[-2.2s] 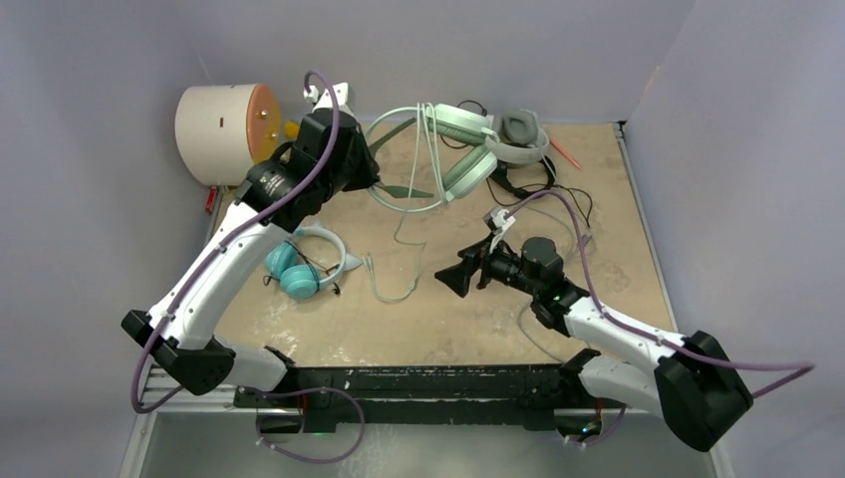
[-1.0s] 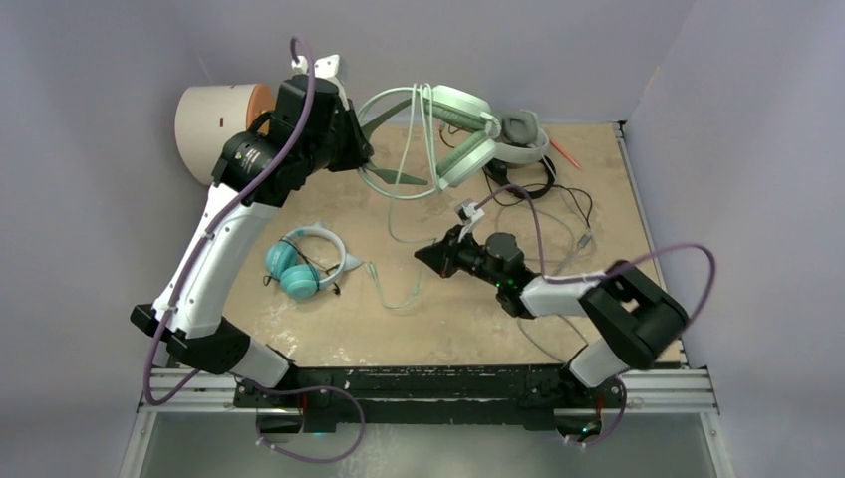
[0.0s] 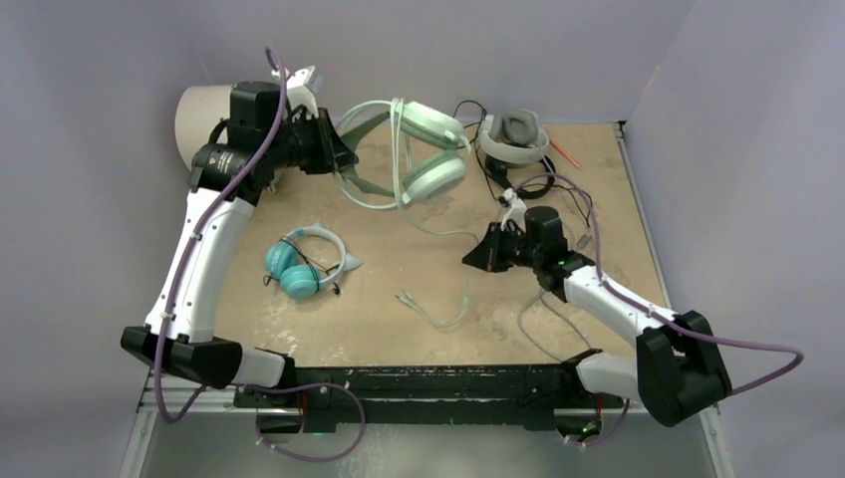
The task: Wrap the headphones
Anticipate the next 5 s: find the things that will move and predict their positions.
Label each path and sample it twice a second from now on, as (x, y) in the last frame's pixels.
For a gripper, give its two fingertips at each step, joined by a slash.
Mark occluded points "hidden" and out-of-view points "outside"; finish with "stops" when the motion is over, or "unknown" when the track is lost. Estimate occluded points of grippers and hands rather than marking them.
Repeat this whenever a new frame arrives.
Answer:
mint green headphones: (404, 153) (433, 254) (431, 266) (437, 242) (444, 208) (437, 190) (434, 188) (430, 192) stops
robot's left gripper: (355, 157)/(358, 157) (406, 234)/(408, 235) (387, 218)/(389, 221) (386, 210)/(388, 211) (389, 206)/(392, 207) (376, 192)/(379, 191) (379, 196)/(382, 195) (375, 209)/(377, 208) stops
robot's right gripper: (464, 259)/(464, 259) (476, 222)/(476, 222) (482, 233)/(482, 233) (460, 253)/(460, 253) (449, 258)/(452, 257) (453, 273)/(460, 270) (456, 272)/(462, 271) (449, 264)/(456, 262) (434, 236)/(437, 235) (434, 242)/(440, 241) (438, 256)/(446, 254)

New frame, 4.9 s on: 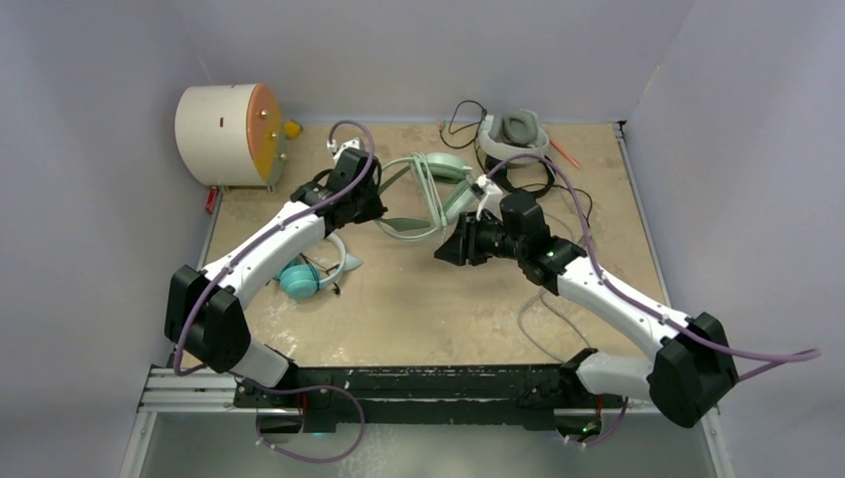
mint green headphones: (428, 195) (423, 193) (429, 192) (435, 192) (440, 191) (440, 196) (440, 197) (440, 197) (443, 207) (446, 229) (445, 247)
robot's left gripper: (378, 210)/(381, 209) (373, 208)/(376, 208) (380, 202)/(383, 201) (388, 206)/(391, 205) (393, 205)/(395, 204) (392, 207)/(394, 207) (391, 207)/(394, 207) (393, 206)/(395, 205) (396, 213)/(398, 213) (403, 236)/(406, 236) (400, 247)/(402, 247)
robot's right gripper: (436, 253)/(444, 251) (451, 278)/(461, 283) (456, 257)/(461, 285) (449, 239)/(448, 265) (446, 242)/(446, 254) (443, 249)/(443, 250) (442, 245)/(443, 257) (439, 250)/(440, 258) (440, 253)/(440, 253) (439, 234)/(439, 234) (443, 230)/(443, 230)

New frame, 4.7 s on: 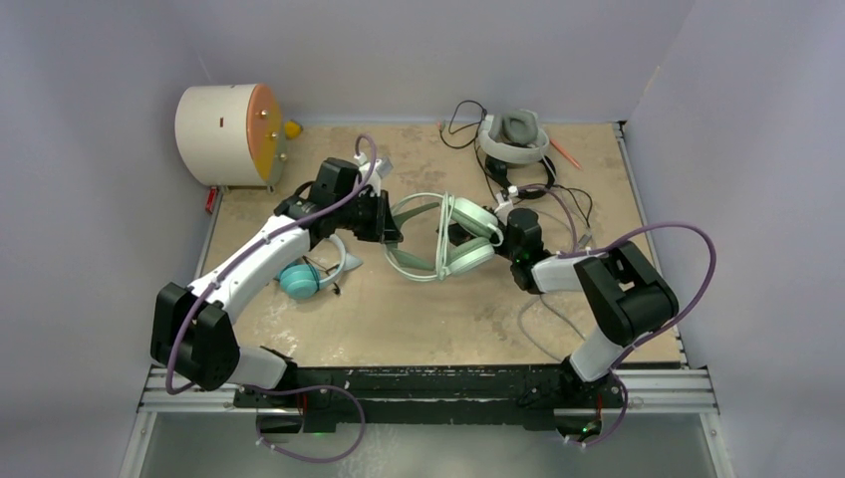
mint green headphones: (445, 236) (445, 259) (445, 295) (442, 299) (434, 293) (434, 293) (433, 292) (424, 282) (402, 258) (393, 246) (392, 251)
robot's left gripper: (402, 240)/(404, 240) (402, 257)/(405, 258) (404, 274)/(406, 276) (398, 276)/(401, 277) (375, 254)/(399, 270) (423, 262)/(435, 270) (491, 308)/(492, 309) (499, 310)/(500, 311) (405, 306)/(407, 306) (401, 296)/(406, 297) (457, 268)/(459, 269)
robot's right gripper: (440, 230)/(440, 230) (443, 246)/(443, 246) (457, 266)/(460, 267) (477, 255)/(489, 263) (481, 257)/(502, 265) (489, 259)/(513, 264) (516, 255)/(542, 262) (534, 258)/(562, 267) (522, 255)/(549, 264) (510, 257)/(536, 263) (511, 258)/(537, 264)

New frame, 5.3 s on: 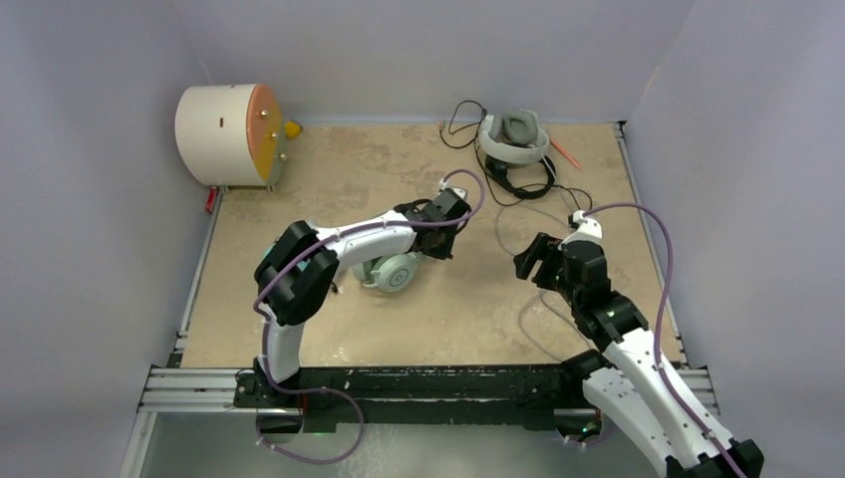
mint green headphones: (389, 256) (341, 245) (321, 239) stops
teal cat-ear headphones: (304, 260) (282, 268) (257, 275) stops
grey-white headphones: (514, 137) (514, 137) (514, 137) (514, 137) (514, 137) (514, 137) (514, 137) (514, 137) (546, 111) (573, 96) (547, 172)
robot's left gripper: (442, 254)/(444, 254) (370, 251)/(371, 251) (365, 237)/(370, 236) (349, 230)/(382, 228) (336, 234)/(371, 234) stops
robot's right gripper: (516, 258)/(542, 264) (515, 259)/(541, 265) (513, 260)/(540, 266) (500, 252)/(534, 256) (493, 228)/(529, 232) (496, 181)/(530, 183) (492, 155)/(525, 148) (481, 151)/(507, 137) (500, 152)/(502, 150) (522, 110)/(526, 108) (511, 196)/(515, 195)

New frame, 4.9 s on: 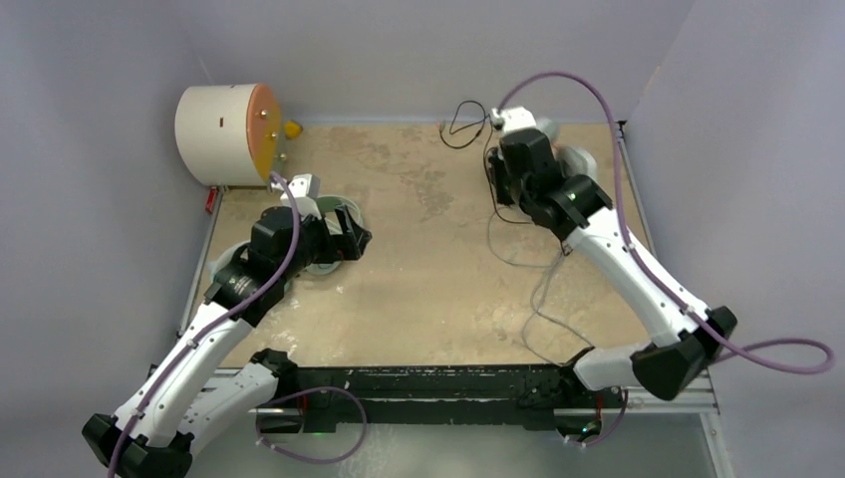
grey-white headphones: (554, 161) (489, 250) (450, 294) (437, 302) (437, 302) (417, 291) (403, 289) stops
black headphones: (524, 182) (524, 182) (524, 182) (524, 182) (524, 182) (543, 179) (584, 183) (595, 185) stops
robot's left gripper: (331, 235)/(369, 234) (347, 244)/(381, 244) (339, 247)/(374, 242) (360, 256)/(393, 255) (394, 263)/(431, 272) (377, 277)/(403, 281) (348, 257)/(374, 255) (409, 227)/(439, 241) (478, 241)/(500, 262) (479, 264)/(490, 274) (456, 241)/(458, 242)
robot's right gripper: (501, 182)/(506, 181) (457, 288)/(461, 287) (406, 321)/(425, 299) (453, 231)/(483, 222) (486, 198)/(517, 194) (504, 186)/(516, 185) (556, 176)/(583, 183) (541, 212)/(567, 226) (539, 225)/(560, 239) (549, 227)/(561, 235) (574, 221)/(574, 221)

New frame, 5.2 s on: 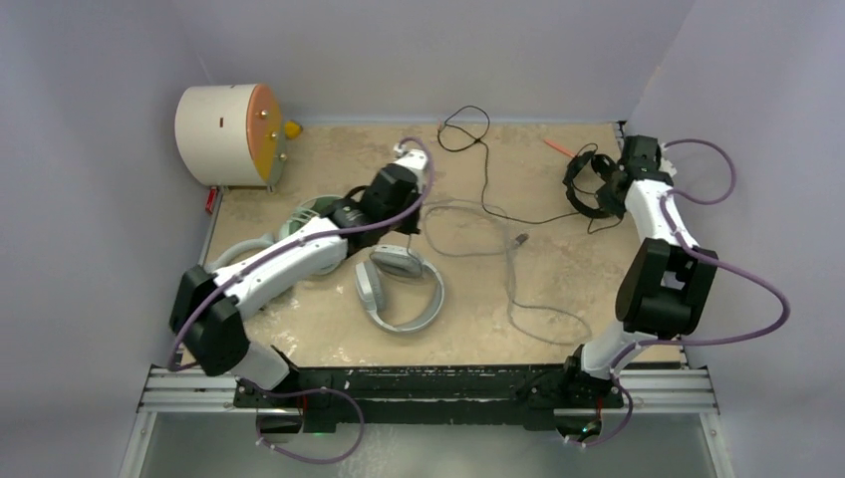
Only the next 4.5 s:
robot's left gripper: (417, 216)/(419, 217) (366, 212)/(368, 212) (377, 211)/(379, 211) (385, 212)/(387, 212) (386, 212)/(388, 212) (386, 212)/(388, 212) (387, 213)/(389, 213) (384, 212)/(386, 212) (369, 215)/(371, 214) (356, 213)/(358, 212)
robot's right gripper: (603, 207)/(603, 207) (609, 205)/(615, 216) (525, 208)/(546, 220) (490, 248)/(507, 247) (487, 254)/(500, 249) (488, 256)/(500, 251) (484, 257)/(495, 252) (489, 253)/(489, 253) (545, 201)/(545, 201) (604, 173)/(623, 187)

